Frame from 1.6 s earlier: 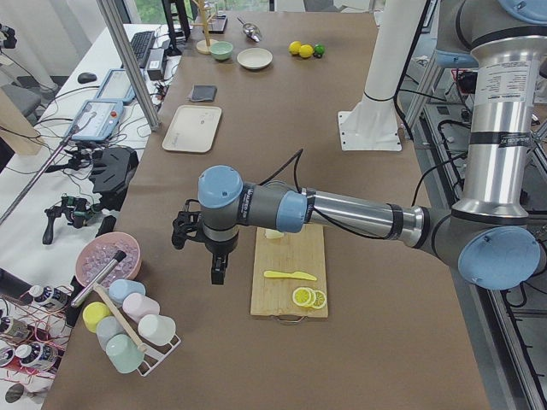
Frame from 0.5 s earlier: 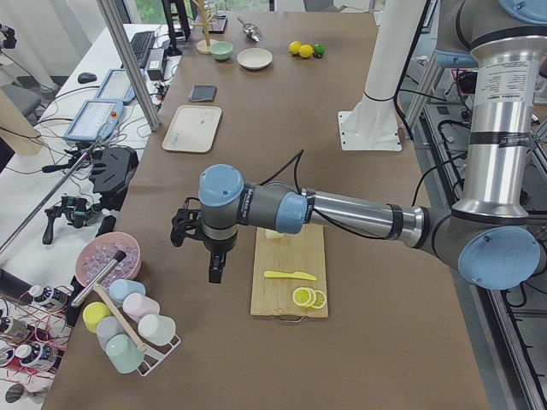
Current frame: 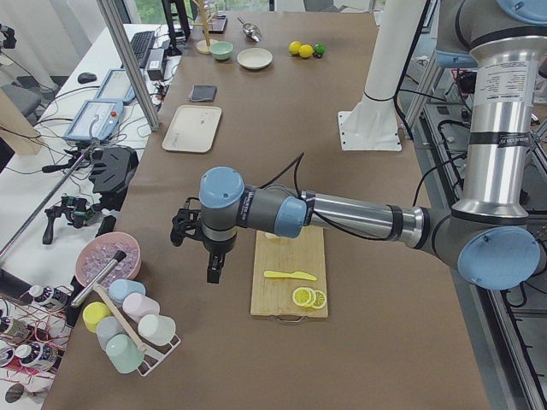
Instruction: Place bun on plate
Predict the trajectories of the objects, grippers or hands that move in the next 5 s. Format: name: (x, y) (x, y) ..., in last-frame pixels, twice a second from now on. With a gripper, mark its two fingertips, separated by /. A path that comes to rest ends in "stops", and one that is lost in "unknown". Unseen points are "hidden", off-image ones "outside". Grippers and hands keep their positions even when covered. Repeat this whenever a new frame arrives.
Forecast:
robot's left gripper: (215, 279)/(222, 249) (213, 280)/(220, 250) (210, 279)/(219, 249) (207, 275)/(217, 246) (207, 261)/(215, 233) (210, 254)/(218, 228) stops
robot's right gripper: (271, 6)/(273, 0) (271, 5)/outside (270, 5)/outside (267, 7)/(268, 2) (262, 22)/(262, 17) (257, 43)/(259, 37) (259, 52)/(260, 45) (261, 55)/(262, 48) (261, 54)/(262, 52) (259, 52)/(259, 51) (256, 44)/(256, 44)

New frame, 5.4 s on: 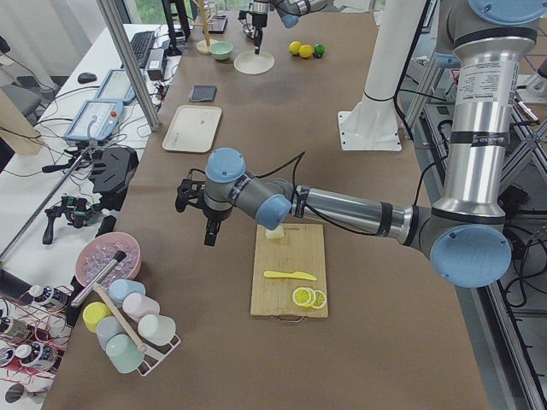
cream round plate: (254, 62) (257, 81) (261, 100) (263, 115) (264, 119) (265, 121) stops
small pale bun: (274, 231) (274, 231) (274, 231) (274, 231) (274, 231) (274, 231) (274, 231) (274, 231) (273, 230) (270, 227) (261, 216)
robot's left gripper: (210, 242)/(216, 216) (222, 226)/(226, 203) (233, 226)/(236, 204) (240, 228)/(243, 206) (251, 231)/(253, 210) (264, 241)/(266, 220) (269, 242)/(270, 221) (272, 240)/(273, 221) (273, 236)/(274, 227) (272, 232)/(272, 230) (263, 222)/(263, 220)
robot's right gripper: (257, 55)/(257, 55) (260, 77)/(260, 77) (263, 95)/(264, 94) (268, 106)/(268, 106) (267, 109)/(268, 109) (268, 110)/(268, 109) (269, 112)/(270, 109) (267, 110)/(271, 104) (261, 103)/(266, 97) (257, 89)/(263, 83) (252, 72)/(259, 65)

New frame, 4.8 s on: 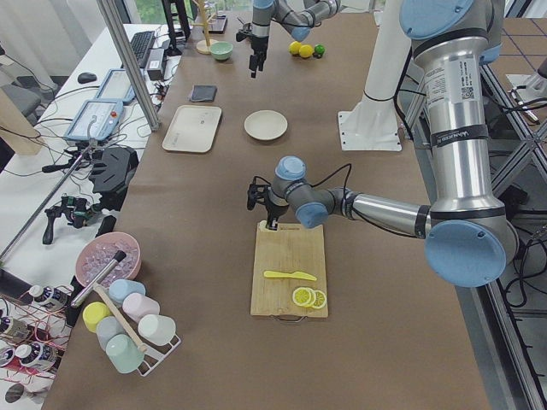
small pale bun: (268, 225) (253, 205) (254, 171) (256, 135) (261, 134) (266, 132) (272, 131) (273, 129) (273, 129) hidden hidden
robot's left gripper: (268, 228)/(268, 226) (254, 208)/(254, 205) (242, 168)/(242, 164) (256, 136)/(256, 133) (263, 124)/(263, 121) (266, 125)/(266, 121) (272, 130)/(272, 125) (274, 131)/(274, 123) (261, 126)/(262, 113) (230, 140)/(236, 125) (202, 174)/(212, 158)
robot's right gripper: (253, 79)/(260, 73) (253, 67)/(259, 59) (254, 51)/(259, 43) (263, 28)/(264, 19) (267, 19)/(267, 12) (268, 19)/(267, 12) (267, 19)/(267, 12) (268, 19)/(268, 12) (268, 19)/(268, 12) (271, 17)/(272, 11) (273, 15)/(274, 9)

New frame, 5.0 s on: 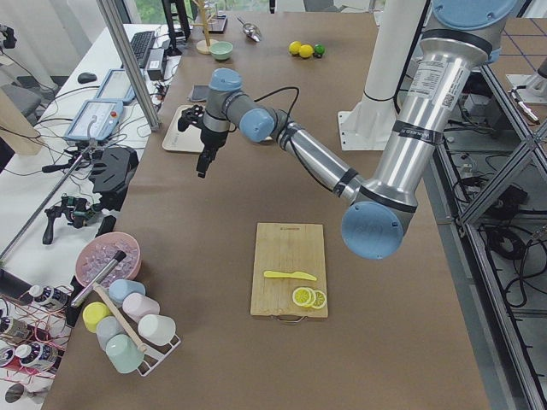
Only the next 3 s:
robot's left gripper: (202, 176)/(212, 160) (205, 225)/(213, 204) (222, 266)/(229, 238) (232, 280)/(237, 250) stops

